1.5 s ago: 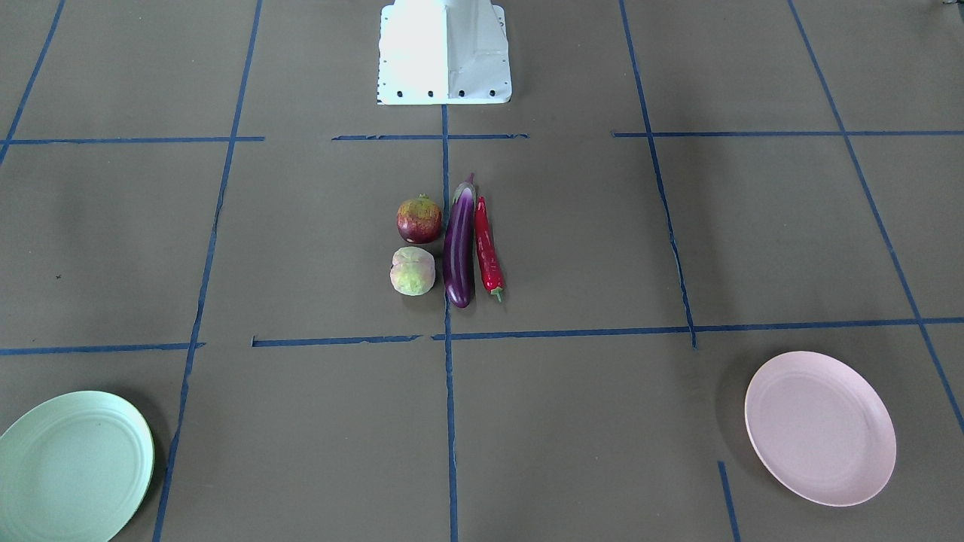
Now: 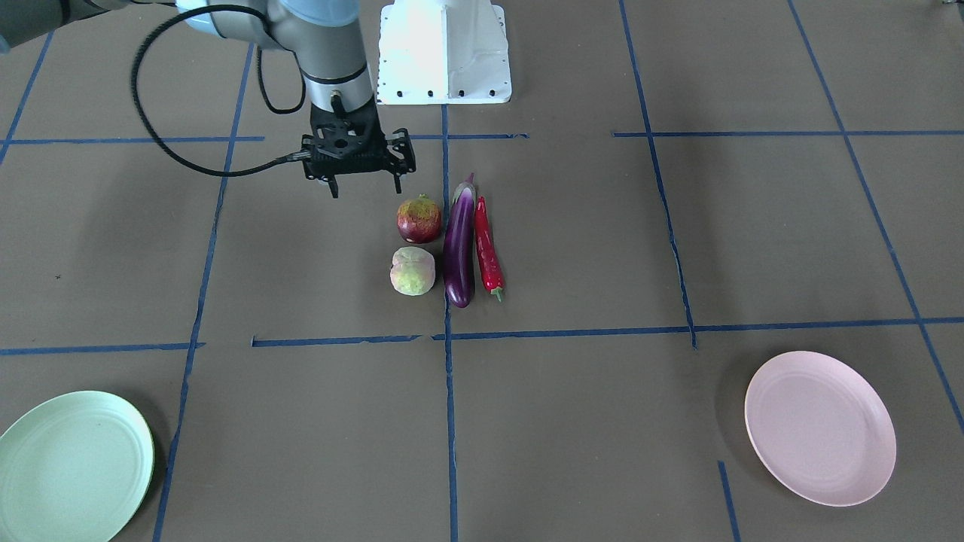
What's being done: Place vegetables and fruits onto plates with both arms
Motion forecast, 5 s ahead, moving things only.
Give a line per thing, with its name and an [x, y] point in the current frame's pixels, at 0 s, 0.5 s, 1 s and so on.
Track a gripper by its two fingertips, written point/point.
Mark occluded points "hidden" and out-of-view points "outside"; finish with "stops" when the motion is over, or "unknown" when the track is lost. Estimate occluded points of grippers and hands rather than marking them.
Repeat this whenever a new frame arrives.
red pomegranate: [420, 220] [420, 220] [420, 220] [420, 220] [392, 233] [273, 301] [132, 384] [97, 402] [62, 420] [45, 429] [45, 428]
robot's right gripper: [421, 201]/[365, 203] [444, 219]/[391, 219] [447, 224]/[396, 224] [441, 224]/[399, 224] [413, 234]/[362, 237] [272, 307]/[209, 319] [114, 407]/[48, 430] [77, 429]/[18, 453] [70, 427]/[7, 450] [86, 430]/[12, 449] outside

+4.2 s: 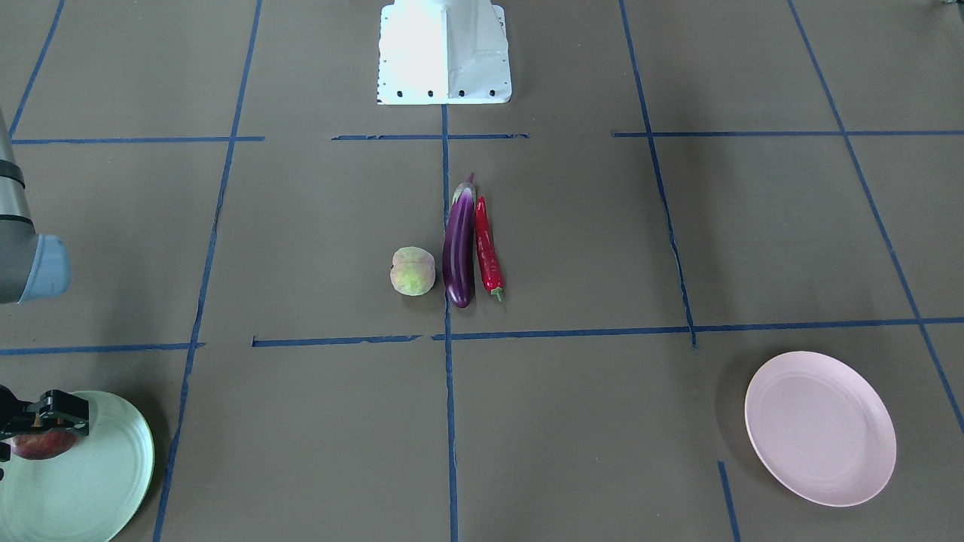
red chili pepper: [488, 248] [488, 248] [488, 248] [488, 248] [488, 248] [488, 248] [488, 248] [489, 248] [494, 249] [542, 285] [621, 325]
robot's left gripper: outside outside outside/[931, 212] [770, 232]/[712, 222] [606, 235]/[551, 239] [540, 252]/[494, 263] [522, 268]/[480, 277] [515, 269]/[481, 277] [506, 276]/[490, 280] [602, 342]/[584, 347] [819, 435]/[801, 443]
robot's right gripper: [80, 429]/[9, 452] [50, 422]/outside outside outside outside stops

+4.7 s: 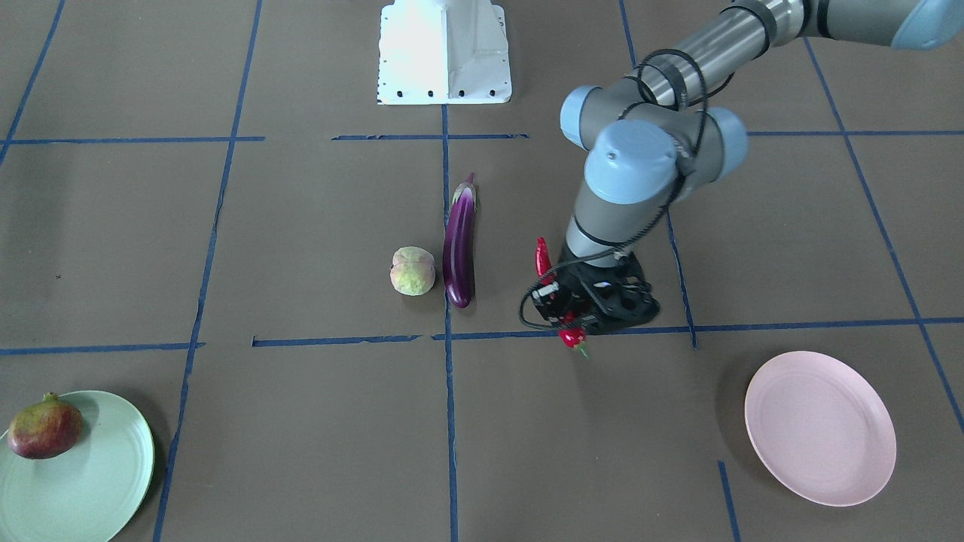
red chili pepper: [557, 297] [650, 338] [743, 380] [836, 421] stops
robot's left gripper: [667, 375]/[649, 381] [867, 448]/[848, 455] [864, 446]/[846, 451] [866, 419]/[823, 425] [924, 397]/[873, 398] [962, 372]/[911, 367] outside/[914, 362] stops
robot's right gripper: outside outside outside outside outside [86, 265]/[15, 290] [295, 247]/[233, 264] [413, 246]/[356, 255] [431, 257]/[377, 265] [436, 263]/[383, 270] [439, 261]/[392, 268]

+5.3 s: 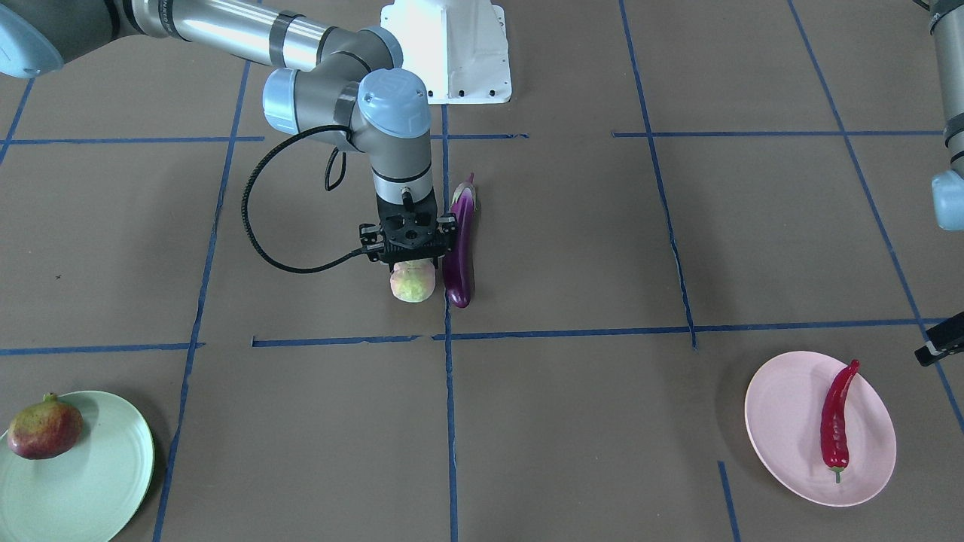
pale green-pink peach: [413, 279] [294, 358] [175, 438] [122, 459] [84, 466] stops
robot's left gripper: outside/[919, 363] outside/[919, 362] outside/[918, 362] outside/[916, 362] outside/[912, 363] [917, 369]/[863, 360] [824, 368]/[771, 359] [690, 326]/[634, 323] [549, 266]/[494, 264] [476, 250]/[424, 250] [471, 252]/[428, 253]
robot's right gripper: [431, 270]/[393, 276] [357, 329]/[312, 339] [207, 414]/[154, 434] [114, 453]/[61, 475] [101, 450]/[47, 468] [47, 455]/outside outside outside outside stops

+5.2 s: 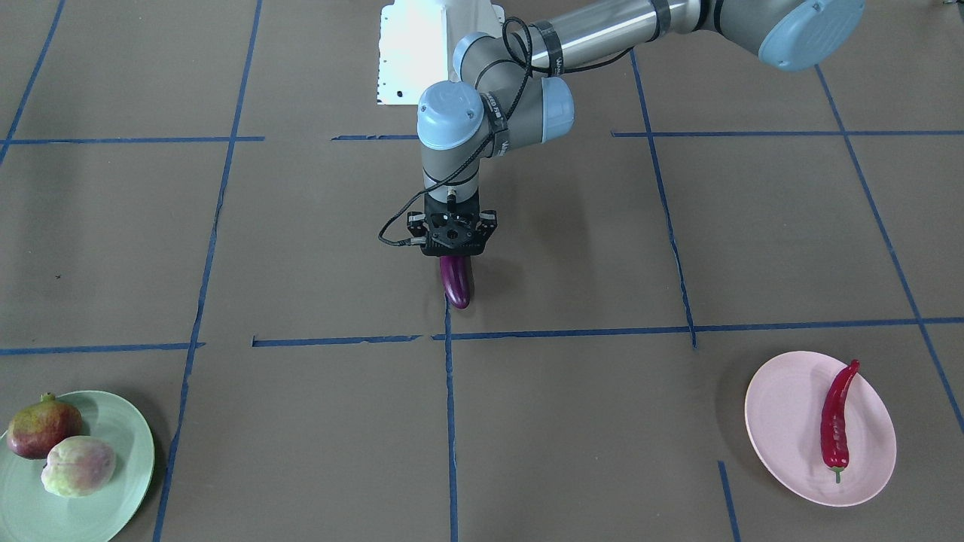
purple eggplant: [455, 245] [552, 307] [642, 353] [729, 389] [816, 425] [817, 424] [807, 419] stops
robot's left gripper: [466, 256]/[436, 257] [524, 301]/[502, 306] [721, 389]/[698, 397] [844, 437]/[820, 439] [835, 439]/[812, 434] [832, 427]/[794, 417] [921, 392]/[856, 382] outside/[935, 284] outside outside outside

